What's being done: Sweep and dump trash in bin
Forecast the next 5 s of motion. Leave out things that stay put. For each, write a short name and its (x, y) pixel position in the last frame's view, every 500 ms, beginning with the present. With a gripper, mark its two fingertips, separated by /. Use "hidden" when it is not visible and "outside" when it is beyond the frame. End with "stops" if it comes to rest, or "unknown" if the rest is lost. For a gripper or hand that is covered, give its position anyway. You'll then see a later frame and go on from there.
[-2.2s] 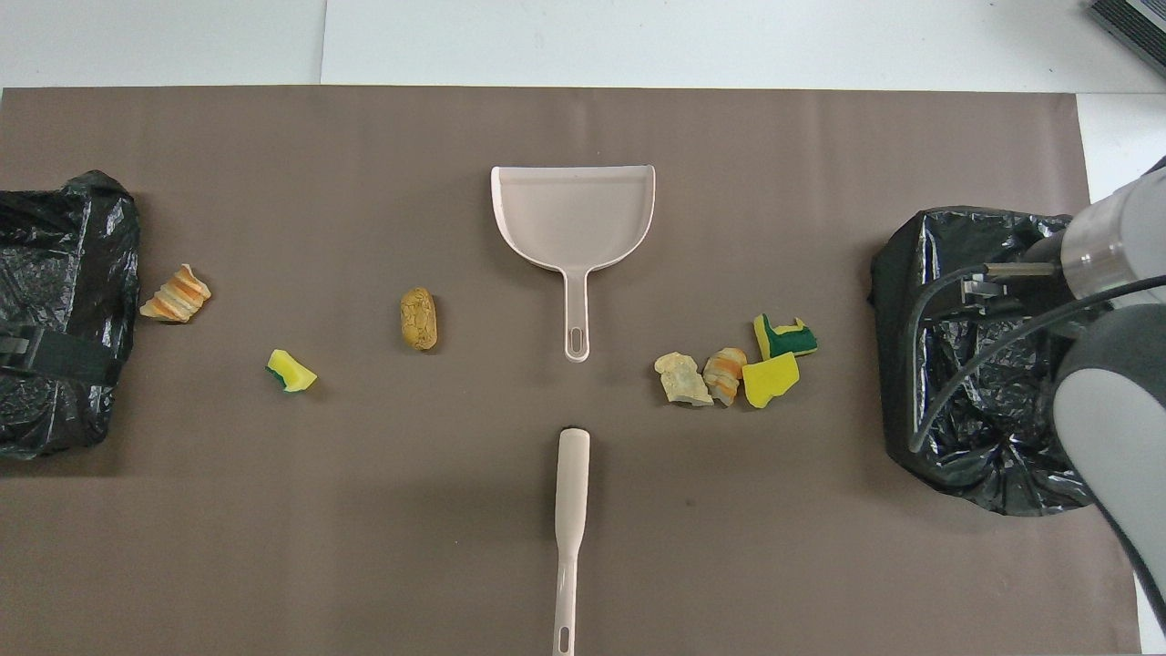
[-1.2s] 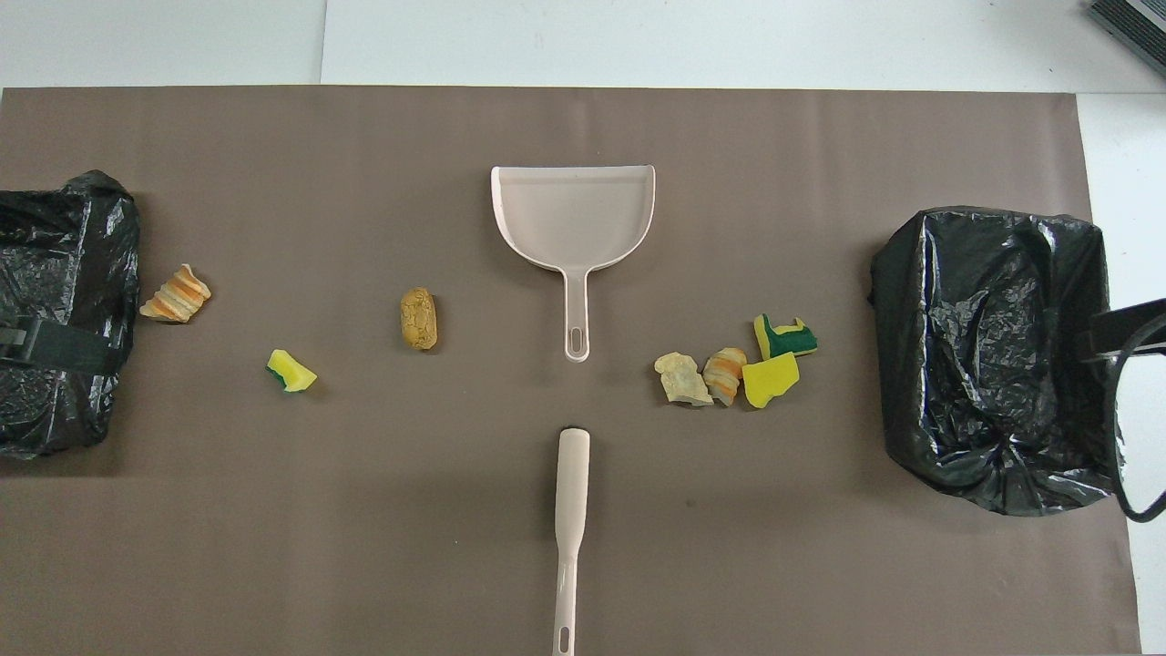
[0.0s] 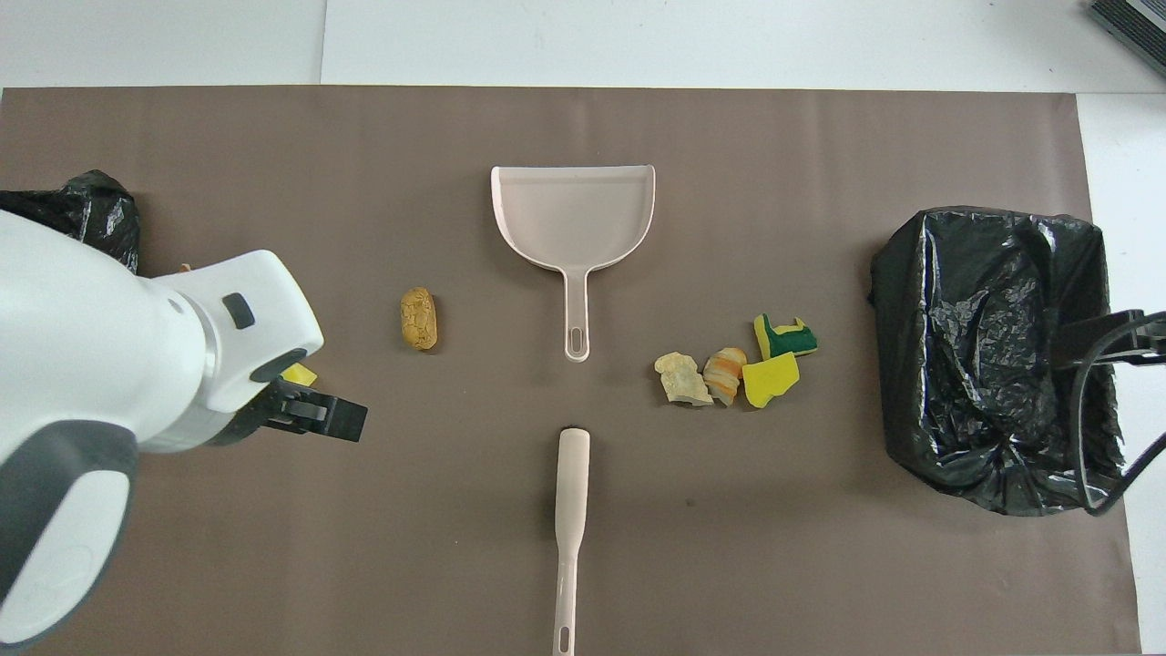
beige dustpan: (574, 233) (574, 233) (574, 233) (574, 233) (574, 233) (574, 233) (574, 233) (574, 233) (574, 233) (573, 232) (552, 219)
beige hand brush: (570, 536) (570, 536) (570, 536) (570, 536) (566, 527) (518, 475) (444, 421) (400, 419) (364, 417) (278, 347) (166, 298)
brown oblong bread roll: (419, 319) (419, 319) (419, 319) (419, 319) (419, 319) (419, 319) (393, 326) (356, 335) (342, 337) stops
robot's left gripper: (344, 419)/(246, 397) (508, 514)/(428, 491) (590, 586)/(519, 568) (603, 605)/(538, 586) (581, 588)/(556, 581) (537, 528)/(517, 527) (456, 439)/(437, 443) (436, 466)/(418, 475) (395, 454)/(375, 465) (297, 382)/(274, 388) (170, 339)/(146, 338)
robot's right gripper: outside/(1060, 356) (1164, 362)/(1058, 360) (1148, 387)/(1046, 383) (1105, 369)/(1007, 364) (917, 304)/(829, 298) (799, 248)/(721, 239) (699, 267)/(627, 253) (626, 298)/(558, 292) (619, 301)/(552, 300) (589, 322)/(563, 323) (598, 311)/(575, 318)

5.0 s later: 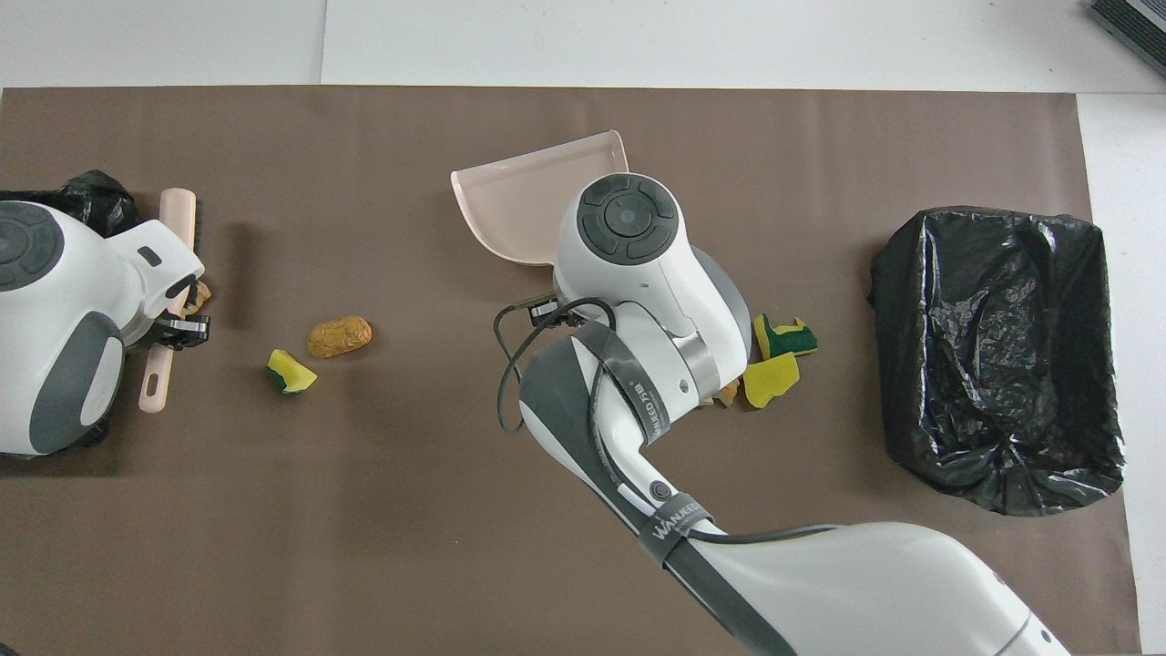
beige dustpan: (552, 213) (552, 303) (561, 375) (553, 404) (560, 414) (555, 414) (554, 415) (554, 415) (554, 415) (555, 415) (574, 401)
beige hand brush: (168, 297) (137, 306) (169, 325) (249, 351) (256, 360) (218, 383) (297, 415) (423, 444) (470, 473) (475, 491) (429, 527)
striped croissant piece: (177, 295) (177, 295) (182, 297) hidden (322, 343) (322, 342) (348, 341) (466, 350) (519, 372) (544, 382) (564, 365)
brown oblong bread roll: (339, 335) (339, 335) (339, 335) (345, 336) (377, 343) (378, 343) (399, 342) (502, 340) (556, 361) (584, 378) (605, 364)
small yellow sponge piece: (290, 372) (290, 372) (290, 372) (295, 376) (321, 395) (321, 395) (341, 399) (456, 424) (522, 430) (564, 423) (582, 409)
robot's left gripper: (175, 340)/(152, 339) (134, 347)/(110, 343) (159, 364)/(136, 360) (269, 394)/(247, 392) (271, 399)/(248, 400) (216, 430)/(194, 431) (304, 450)/(284, 451) (425, 481)/(406, 479) (523, 533)/(503, 531) (488, 530)/(467, 531) (439, 570)/(416, 573)
robot's right gripper: (594, 310)/(571, 316) (663, 356)/(648, 377) (678, 378)/(675, 402) (663, 407)/(661, 431) (677, 411)/(675, 435) (671, 434)/(665, 457) (670, 434)/(665, 457) (670, 434)/(665, 457) (671, 435)/(665, 458) (671, 435)/(665, 458) (686, 426)/(680, 449)

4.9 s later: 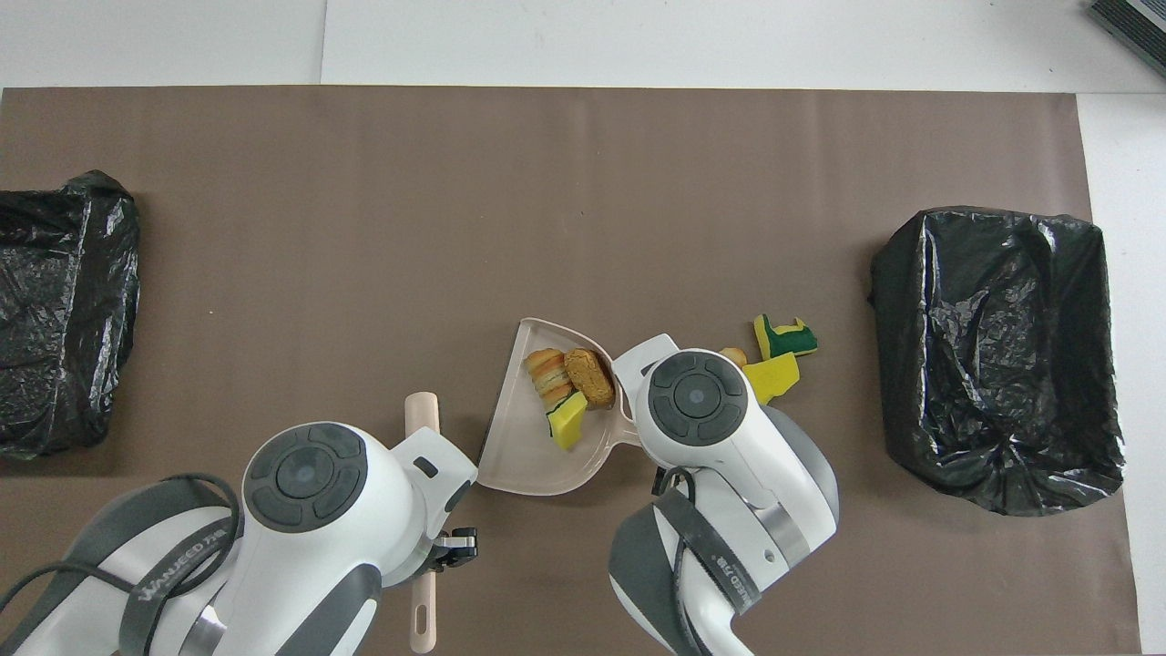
beige dustpan: (559, 412) (632, 357) (870, 284) (1049, 291) (1127, 321) (1133, 330) (1140, 303) (1074, 238) (902, 201) (704, 197) (581, 225)
beige hand brush: (423, 518) (452, 565) (508, 594) stops
striped croissant piece: (548, 377) (624, 318) (850, 246) (1023, 259) (1067, 298) (978, 347) (975, 349) (975, 348) hidden hidden (975, 348)
brown oblong bread roll: (588, 375) (670, 320) (908, 246) (1084, 247) (1121, 275) (1007, 320) (966, 295) (962, 292) hidden hidden (962, 292)
small yellow sponge piece: (567, 419) (643, 368) (873, 304) (1057, 309) (1099, 350) (1027, 393) (1022, 401) (1022, 401) hidden hidden (1022, 401)
robot's left gripper: (439, 558)/(416, 561) (468, 609)/(446, 612) (519, 642)/(498, 644) (525, 650)/(505, 652) (541, 630)/(489, 636) (508, 511)/(431, 515) (384, 403)/(294, 395) (281, 342)/(172, 337) (243, 340)/(128, 337) (195, 327)/(83, 325) (168, 325)/(57, 328)
robot's right gripper: (676, 431)/(671, 454) (773, 386)/(766, 412) (1020, 335)/(1011, 362) outside outside outside outside outside (1006, 293)/(978, 312) (747, 308)/(721, 314) (561, 322)/(537, 322)

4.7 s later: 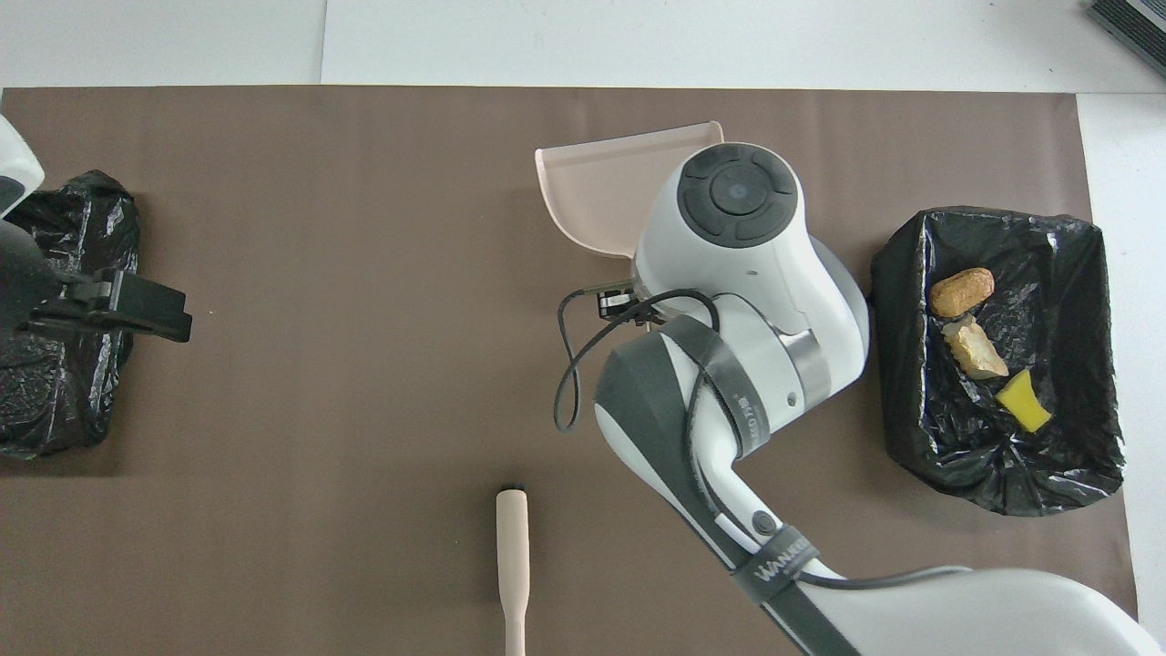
beige dustpan: (638, 202) (548, 238) (499, 260) (501, 262) (501, 262) (501, 262) (501, 262) (501, 262) (500, 257) (494, 249) (485, 266)
beige hand brush: (514, 596) (514, 596) (514, 596) (514, 596) (514, 596) (514, 596) (514, 596) (516, 596) (539, 594) (614, 565) (721, 481)
robot's left gripper: (179, 326)/(68, 327) (170, 323)/(59, 326) (188, 327)/(81, 329) (193, 321)/(86, 322) (207, 293)/(99, 293) (379, 259)/(292, 249) (502, 305)/(434, 288) (527, 337)/(463, 323) (504, 328)/(474, 320) (466, 307)/(445, 295) (425, 314)/(411, 294)
robot's right gripper: (665, 313)/(640, 316) (530, 338)/(507, 337) (507, 357)/(479, 355) (578, 358)/(507, 356) (631, 470)/(546, 473) (606, 626)/(526, 633) (555, 650)/(483, 653) (540, 654)/outside outside (637, 641)/(614, 641) (737, 528)/(715, 531)

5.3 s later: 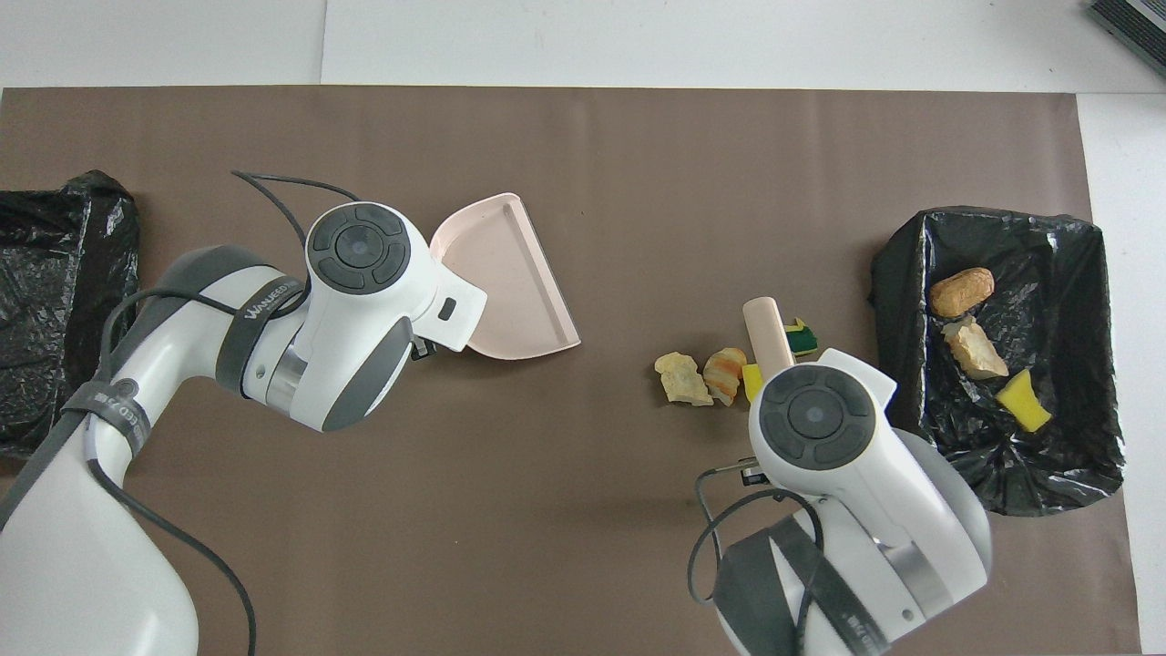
beige dustpan: (490, 286) (528, 339) (548, 385) (559, 403) (540, 404) (517, 396) (511, 392) (510, 395) (505, 397) (482, 392) (414, 352)
beige hand brush: (793, 415) (840, 394) (802, 423) (715, 449) (639, 465) (663, 461) (736, 445) (658, 464) (582, 484) (590, 474) (614, 481)
pale bread chunk: (681, 379) (681, 379) (677, 379) (602, 364) (528, 361) (501, 351) (498, 348) (497, 350) (495, 353) (474, 346) (408, 306)
small striped croissant piece: (723, 375) (723, 375) (717, 375) (642, 379) (557, 394) (530, 387) (527, 385) (527, 388) (524, 388) (501, 383) (437, 345)
yellow sponge piece: (771, 379) (771, 379) (755, 392) (663, 409) (580, 438) (549, 435) (545, 434) (545, 437) (492, 417) (464, 416) (399, 381)
green and yellow sponge piece: (785, 337) (783, 337) (762, 352) (680, 370) (595, 389) (596, 394) (637, 399) (605, 419) (527, 432) (505, 431) (444, 393)
robot's left gripper: (418, 320)/(410, 297) (450, 356)/(448, 331) (467, 402)/(465, 377) (477, 427)/(474, 402) (457, 431)/(454, 407) (422, 406)/(422, 382) (423, 405)/(423, 381) (424, 407)/(424, 383) (419, 410)/(419, 386) (399, 402)/(400, 378) (327, 360)/(328, 335)
robot's right gripper: (817, 465)/(795, 469) (869, 441)/(849, 446) (830, 466)/(810, 470) (735, 494)/(716, 497) (651, 521)/(632, 524) (692, 509)/(673, 513) (766, 491)/(747, 498) (689, 508)/(672, 513) (592, 537)/(573, 538) (580, 527)/(560, 528) (633, 547)/(610, 548)

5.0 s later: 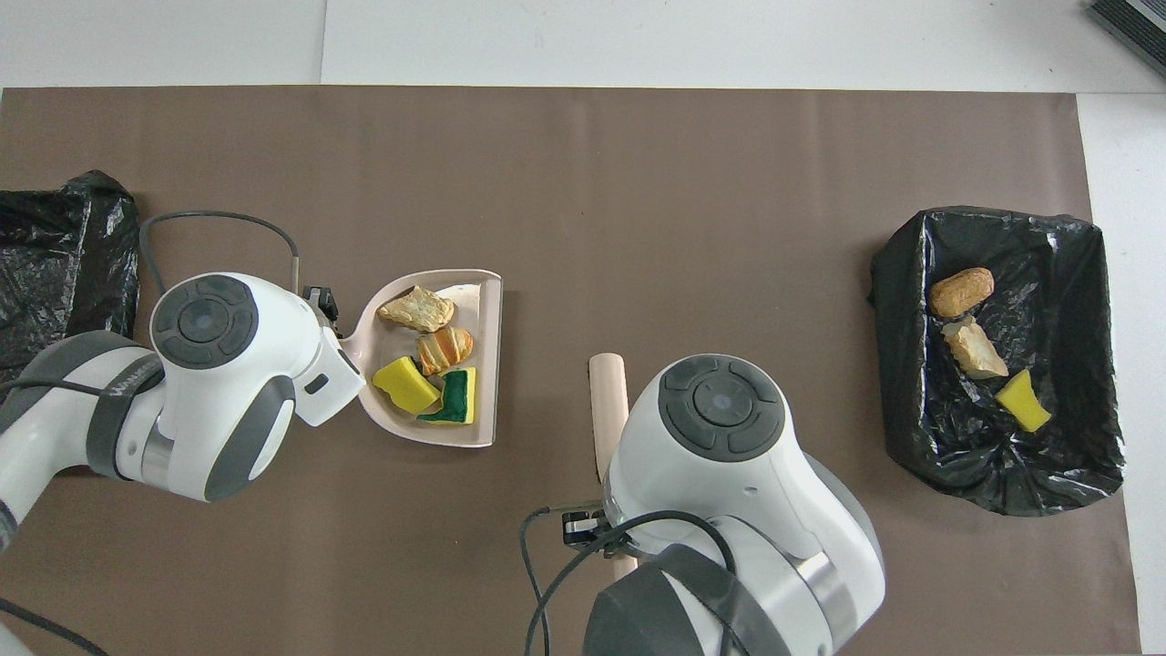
beige dustpan: (421, 357) (254, 288) (65, 269) hidden hidden hidden hidden (15, 250) (144, 232) (342, 214) (463, 215)
beige hand brush: (616, 477) (573, 521) (549, 538) (559, 536) (564, 535) stops
pale bread chunk: (415, 310) (244, 248) hidden hidden hidden (40, 230) (43, 228) hidden hidden hidden (44, 228)
small striped croissant piece: (444, 350) (284, 284) (79, 262) hidden hidden hidden hidden hidden hidden hidden hidden
yellow sponge piece: (406, 384) (246, 330) hidden hidden hidden (5, 394) stops
green and yellow sponge piece: (450, 397) (301, 337) (92, 320) hidden hidden hidden hidden hidden hidden hidden hidden
robot's left gripper: (333, 362)/(335, 338) (151, 304)/(148, 276) outside outside outside outside outside outside outside (269, 271)/(250, 250) (452, 290)/(427, 282)
robot's right gripper: (633, 543)/(610, 545) (574, 592)/(552, 591) (560, 590)/(540, 590) (571, 588)/(552, 589) (576, 583)/(545, 584) (589, 581)/(532, 583) (610, 509)/(535, 507) (760, 387)/(677, 376) (980, 317)/(884, 312) (1123, 347)/(1017, 343) (1162, 350)/(1056, 340)

